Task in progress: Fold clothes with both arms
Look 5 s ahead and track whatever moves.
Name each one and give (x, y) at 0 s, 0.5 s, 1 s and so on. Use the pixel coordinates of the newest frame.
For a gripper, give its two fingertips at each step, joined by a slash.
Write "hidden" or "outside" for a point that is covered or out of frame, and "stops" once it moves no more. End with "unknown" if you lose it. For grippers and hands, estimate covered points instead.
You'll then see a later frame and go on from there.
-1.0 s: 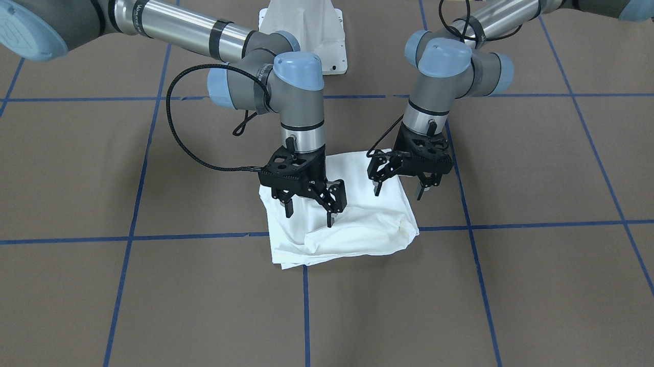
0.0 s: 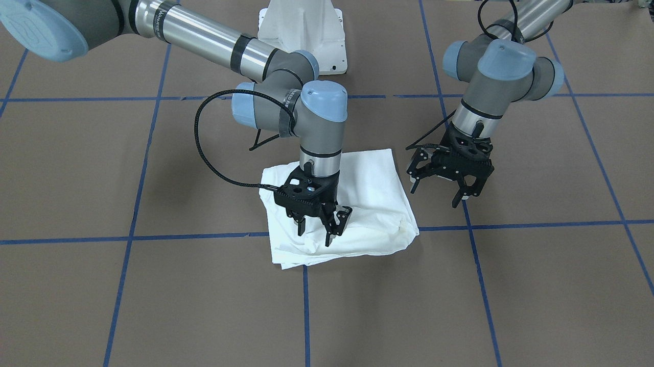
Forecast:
robot's left gripper: (452, 205)/(414, 192) (453, 205)/(415, 193) (453, 205)/(415, 193) (452, 205)/(414, 193) (434, 221)/(397, 212) (416, 242)/(379, 238) (423, 254)/(386, 253) (459, 267)/(419, 267) (503, 222)/(457, 214) (625, 163)/(572, 147) outside
robot's right gripper: (327, 244)/(303, 235) (316, 244)/(310, 241) (291, 263)/(290, 262) (308, 271)/(287, 263) (307, 266)/(266, 258) (285, 253)/(244, 247) (282, 251)/(241, 246) (281, 249)/(240, 244) (236, 225)/(192, 226) (72, 174)/(15, 182) outside

